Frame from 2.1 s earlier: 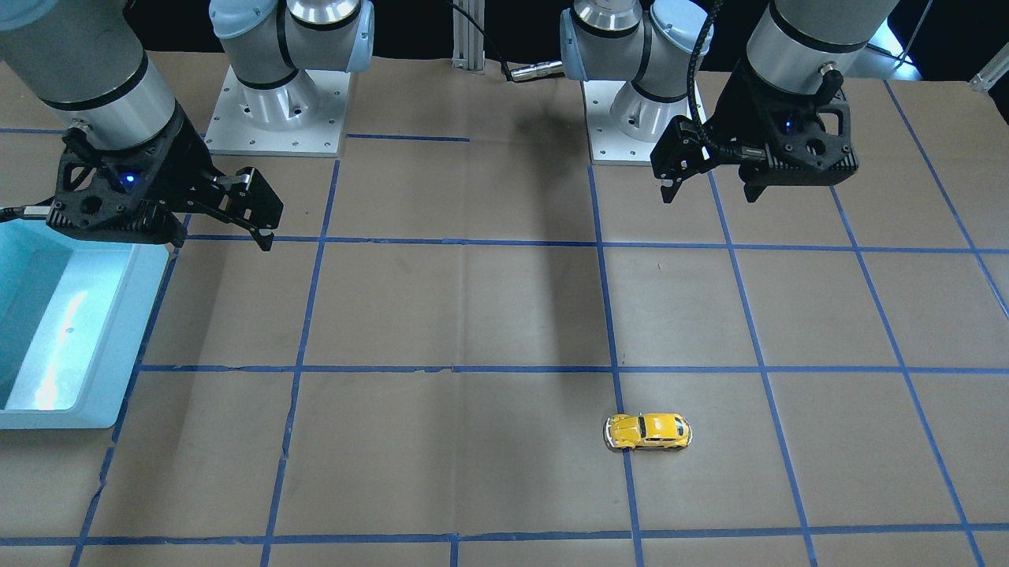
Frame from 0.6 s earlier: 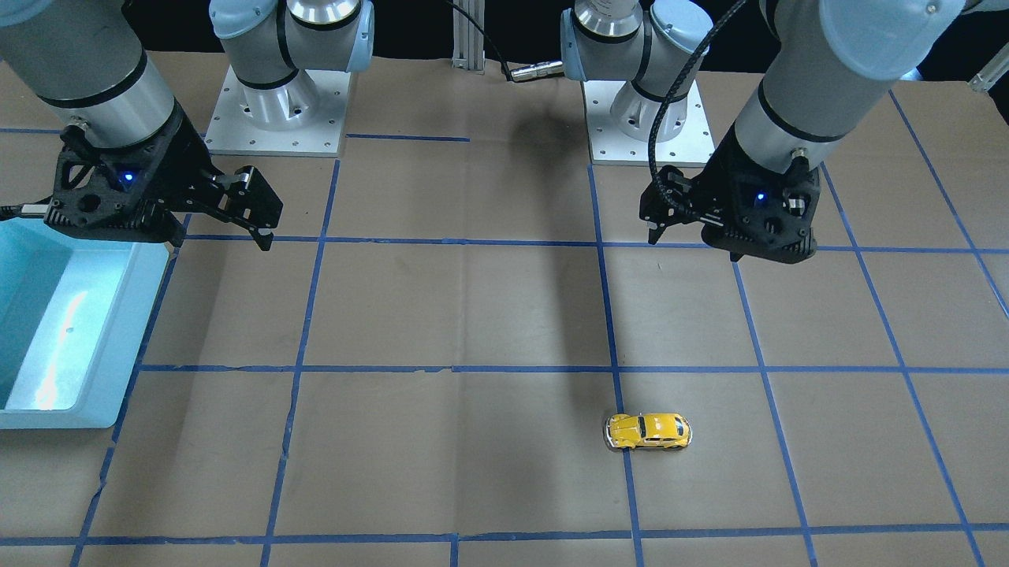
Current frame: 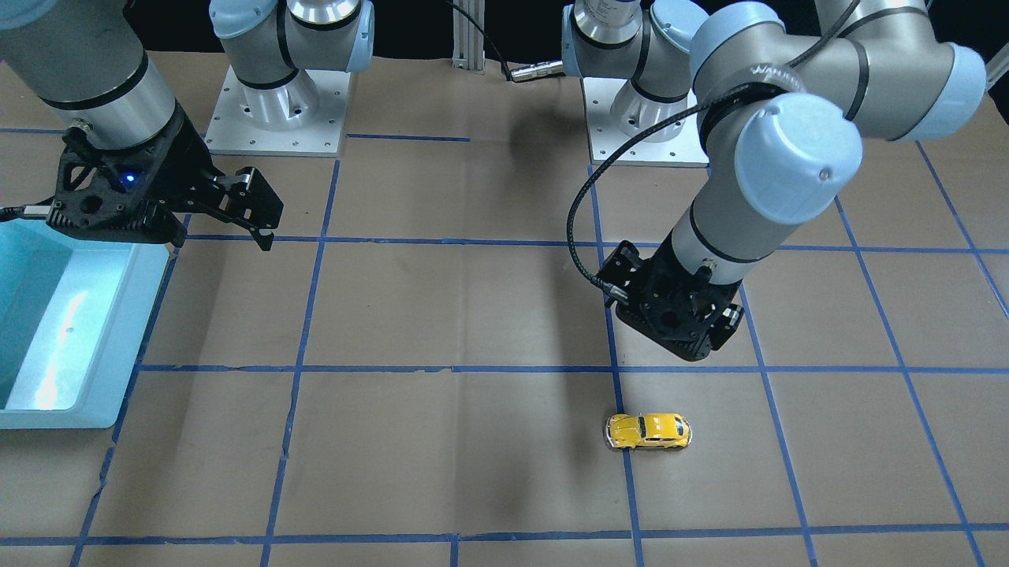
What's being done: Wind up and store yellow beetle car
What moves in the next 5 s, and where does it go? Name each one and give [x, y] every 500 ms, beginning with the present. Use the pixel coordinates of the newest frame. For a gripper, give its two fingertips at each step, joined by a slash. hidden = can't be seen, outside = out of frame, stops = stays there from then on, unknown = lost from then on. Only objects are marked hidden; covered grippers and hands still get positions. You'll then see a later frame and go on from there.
robot's left gripper: [675, 339]/[612, 300] [650, 396]/[608, 340] [634, 445]/[618, 380] [655, 451]/[649, 390] [661, 447]/[653, 391] [651, 448]/[642, 393] [648, 452]/[639, 400] [647, 457]/[638, 406] [647, 451]/[640, 411] [655, 445]/[650, 420] [650, 441]/[645, 416]

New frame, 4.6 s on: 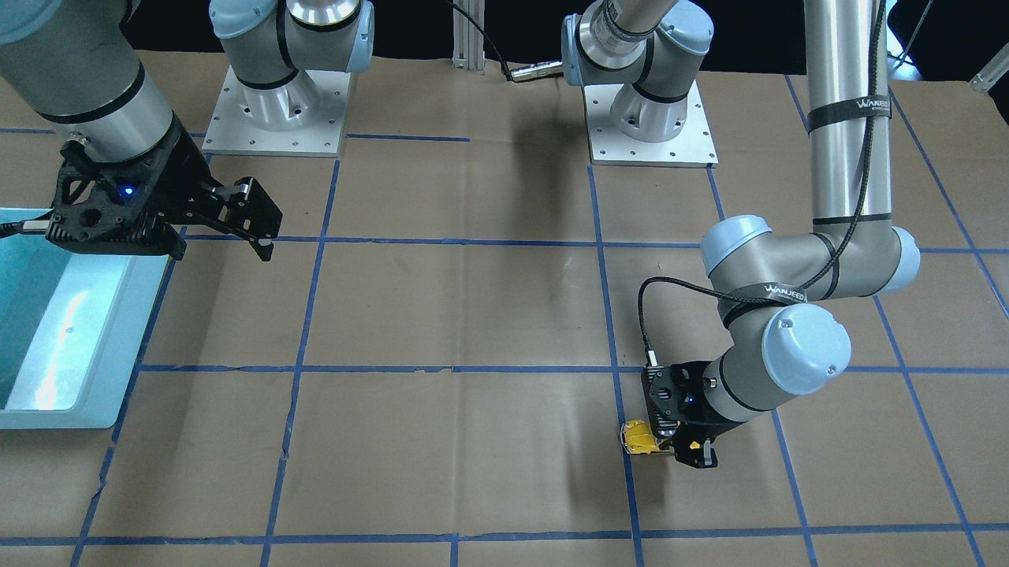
yellow beetle toy car: [661, 436] [644, 423] [627, 411] [627, 410] [630, 410] [635, 411] [639, 411] [647, 412] [656, 413] [666, 414] [675, 414]
robot's left gripper: [660, 445]/[655, 421] [645, 438]/[640, 413] [626, 419]/[622, 395] [624, 417]/[621, 393] [628, 419]/[624, 395] [632, 420]/[628, 396] [637, 420]/[633, 396] [645, 421]/[642, 397] [653, 422]/[649, 398] [665, 422]/[661, 399] [678, 423]/[674, 399]

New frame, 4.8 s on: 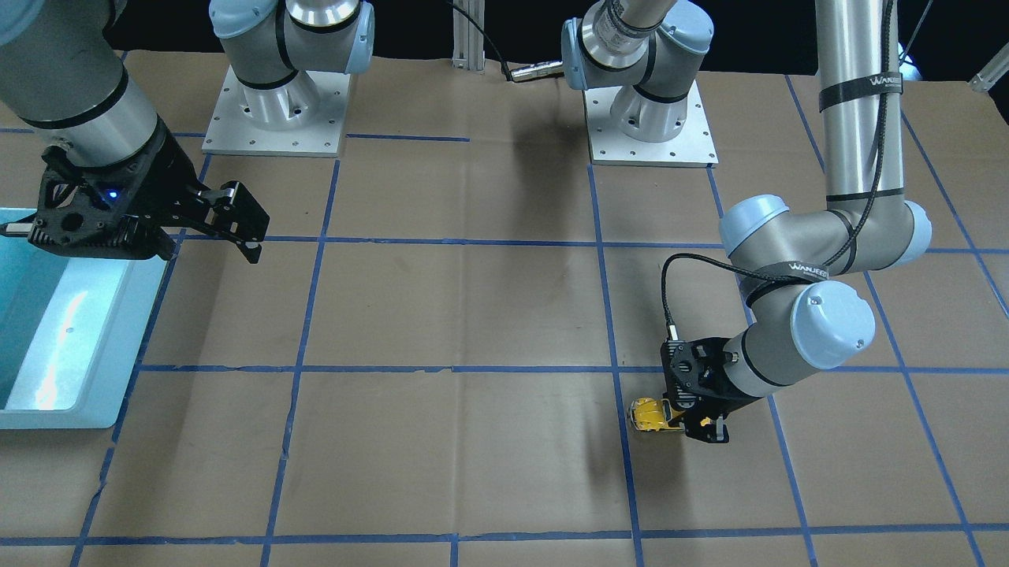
yellow beetle toy car: [672, 414] [680, 414] [689, 414] [698, 414] [708, 414] [719, 414] [728, 414] [734, 414] [721, 414] [700, 414] [613, 417]
robot's left gripper: [670, 423]/[665, 399] [685, 423]/[680, 399] [687, 423]/[683, 399] [698, 423]/[693, 400] [715, 424]/[710, 400] [726, 423]/[720, 400] [728, 423]/[722, 400] [734, 422]/[728, 399] [738, 422]/[732, 399] [750, 434]/[735, 385] [758, 432]/[737, 374]

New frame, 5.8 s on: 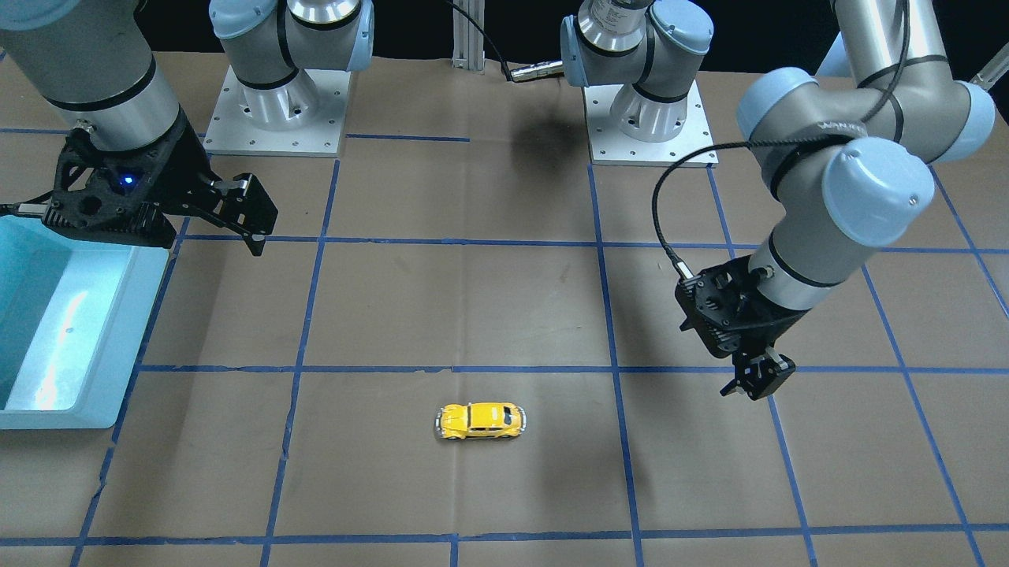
yellow beetle toy car: [479, 421] [352, 426] [258, 430] [185, 433] [181, 433] [177, 433] [177, 433] [177, 433] [177, 433] [177, 433] [149, 419]
robot's left gripper: [721, 388]/[683, 329] [699, 290]/[645, 232] [742, 202]/[667, 163] [739, 170]/[657, 151] [713, 162]/[633, 150] [736, 163]/[653, 156] [784, 174]/[703, 173] stops
robot's right gripper: [257, 248]/[175, 241] [259, 236]/[179, 229] [262, 229]/[182, 223] [263, 239]/[182, 253] [232, 257]/[158, 302] [186, 297]/[132, 360] [169, 354]/[143, 420] [172, 389]/[160, 452] [173, 404]/[162, 464] [182, 402]/[172, 455] [173, 418]/[165, 450]

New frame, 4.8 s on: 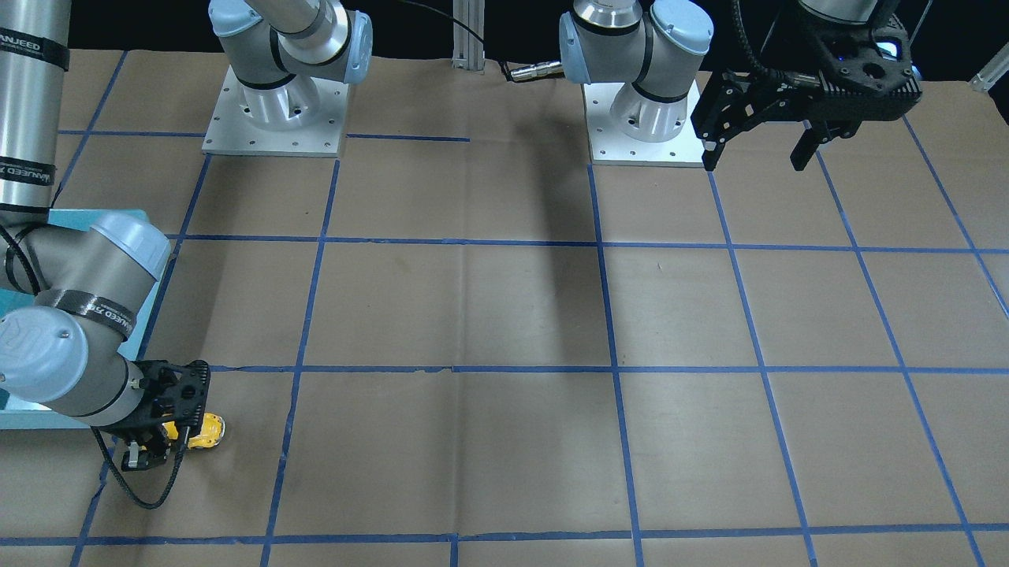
yellow beetle toy car: [177, 433] [114, 402] [50, 370] [34, 341] [33, 313] [46, 316] [60, 326] stops
robot's right gripper: [180, 412]/[173, 448] [152, 421]/[140, 455] [85, 373]/[50, 402] [29, 319]/outside [27, 308]/outside [70, 313]/[41, 311] [73, 325]/[43, 324] [65, 326]/[11, 324] [9, 293]/outside [12, 253]/outside [207, 248]/[121, 240]

